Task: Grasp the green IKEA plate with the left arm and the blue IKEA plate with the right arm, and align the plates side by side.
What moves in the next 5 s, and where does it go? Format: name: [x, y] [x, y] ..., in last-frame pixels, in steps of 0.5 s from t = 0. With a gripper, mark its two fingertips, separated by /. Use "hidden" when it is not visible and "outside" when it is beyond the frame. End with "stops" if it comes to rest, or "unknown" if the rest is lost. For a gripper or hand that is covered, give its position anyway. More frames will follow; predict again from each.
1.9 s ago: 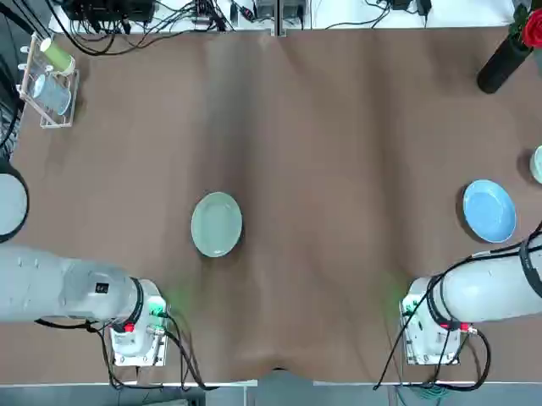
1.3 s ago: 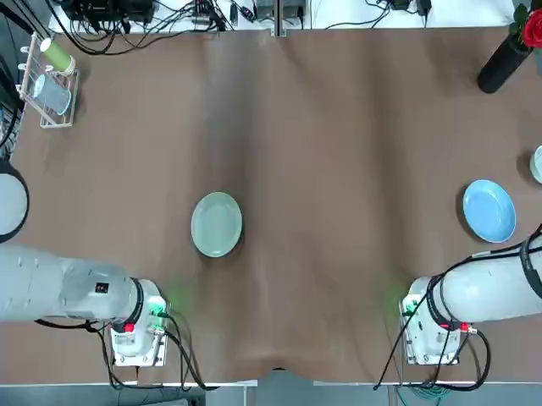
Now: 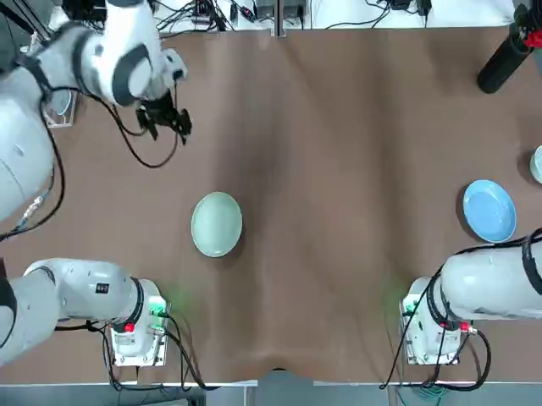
green plate: [217, 224] [217, 224] [217, 224] [217, 224] [217, 224] [217, 224] [221, 218] [227, 210] [235, 199] [242, 189] [247, 180]
blue plate: [489, 211] [489, 211] [489, 211] [489, 211] [489, 211] [489, 211] [485, 210] [477, 207] [465, 201] [455, 194] [444, 186]
left gripper: [155, 140]/[185, 144] [186, 174]/[213, 178] [199, 196]/[225, 199] [203, 208]/[229, 212] [203, 210]/[227, 214] [208, 210]/[231, 214] [213, 202]/[235, 205] [219, 191]/[241, 193] [226, 181]/[249, 181] [233, 174]/[256, 172] [240, 171]/[262, 166]
right gripper: outside [520, 105]/[537, 118] [500, 145]/[520, 161] [478, 171]/[494, 185] [469, 193]/[482, 206] [460, 195]/[471, 209] [451, 191]/[462, 205] [442, 185]/[453, 198] [433, 176]/[443, 190] [426, 169]/[434, 183] [415, 162]/[422, 178]

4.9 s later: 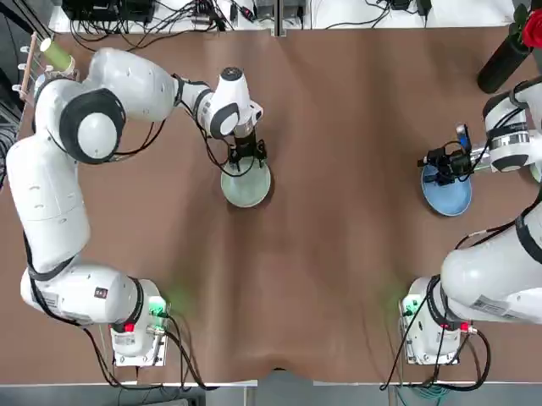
green plate: [246, 180] [252, 178] [257, 171] [266, 165] [279, 161] [291, 160] [303, 159] stops
blue plate: [446, 187] [436, 181] [426, 177] [413, 172] [398, 167] [384, 162] [372, 158] [361, 154] [352, 152] stops
left gripper: [239, 172]/[261, 167] [245, 167]/[267, 162] [253, 167]/[275, 162] [265, 164]/[287, 159] [278, 161]/[300, 155] [291, 157]/[312, 150] [304, 154]/[324, 145] [308, 149]/[328, 139] [297, 150]/[320, 146] [284, 141]/[308, 141] [255, 91]/[282, 87]
right gripper: [418, 163]/[424, 179] [406, 159]/[414, 175] [397, 154]/[404, 170] [386, 148]/[392, 165] [372, 142]/[377, 160] [359, 136]/[364, 155] [347, 130]/[350, 150] [336, 125]/[340, 145] [327, 124]/[330, 144] stops

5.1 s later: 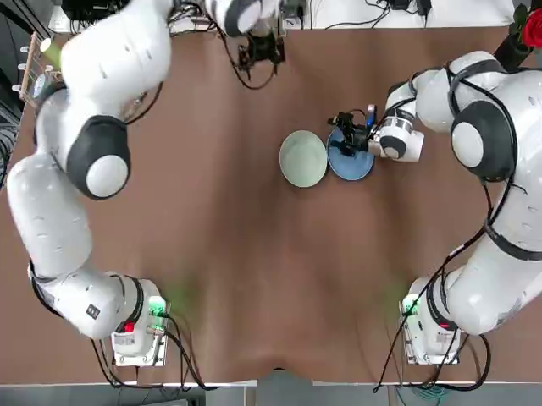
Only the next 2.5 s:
right gripper: [328, 122]/[330, 143] [330, 109]/[338, 128] [335, 83]/[342, 86] [350, 65]/[354, 57] [389, 58]/[398, 51] [429, 46]/[456, 46]

